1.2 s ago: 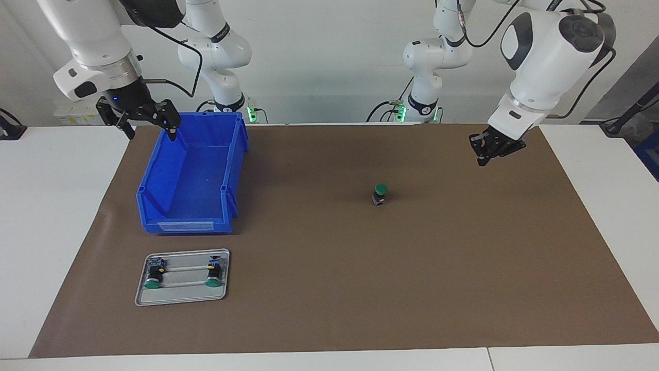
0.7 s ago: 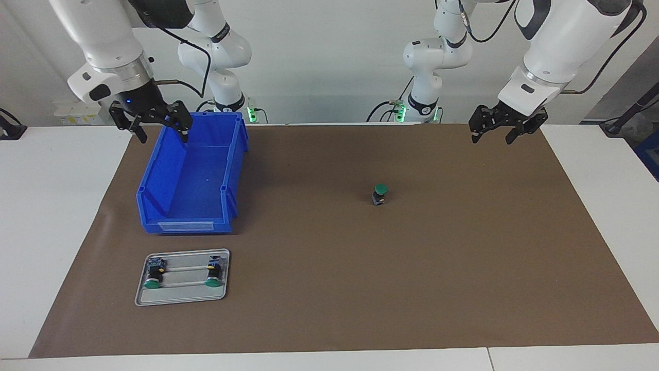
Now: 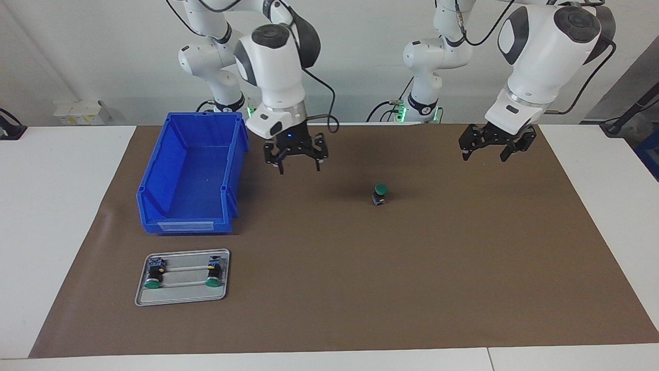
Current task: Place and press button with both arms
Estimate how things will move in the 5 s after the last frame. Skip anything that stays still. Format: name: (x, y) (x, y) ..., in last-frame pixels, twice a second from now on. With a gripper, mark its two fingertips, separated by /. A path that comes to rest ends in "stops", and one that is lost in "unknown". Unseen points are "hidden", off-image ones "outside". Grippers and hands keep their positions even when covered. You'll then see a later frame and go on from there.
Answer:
green push button: (379, 195) (379, 195) (379, 195) (379, 195) (379, 195) (379, 195) (378, 196) (373, 196) (303, 191) (211, 186) (198, 188)
robot's left gripper: (467, 157)/(503, 158) (467, 155)/(503, 155) (467, 155)/(502, 155) (467, 155)/(502, 155) (467, 155)/(502, 155) (467, 155)/(502, 155) (467, 155)/(502, 155) (467, 155)/(503, 155) (481, 148)/(516, 147) (485, 139)/(520, 138) (482, 138)/(516, 138)
robot's right gripper: (282, 172)/(316, 169) (348, 183)/(378, 179) (364, 188)/(391, 181) (366, 194)/(391, 187) (365, 197)/(389, 190) (367, 198)/(390, 191) (374, 199)/(382, 196) (369, 201)/(378, 198) (297, 193)/(308, 193) (205, 187)/(217, 186) (176, 185)/(188, 184)

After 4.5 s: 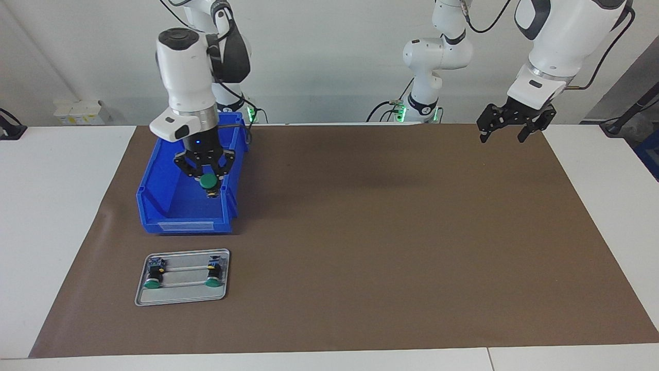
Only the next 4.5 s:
green push button: (210, 185) (198, 188) (190, 191) (195, 193) stops
robot's right gripper: (204, 187)/(217, 186) (176, 185)/(188, 184) (189, 195)/(199, 193) (195, 196)/(204, 195) (182, 194)/(207, 191) (147, 175)/(178, 173) (127, 148)/(161, 151) (139, 120)/(177, 124) (129, 131)/(168, 134) (136, 130)/(175, 130)

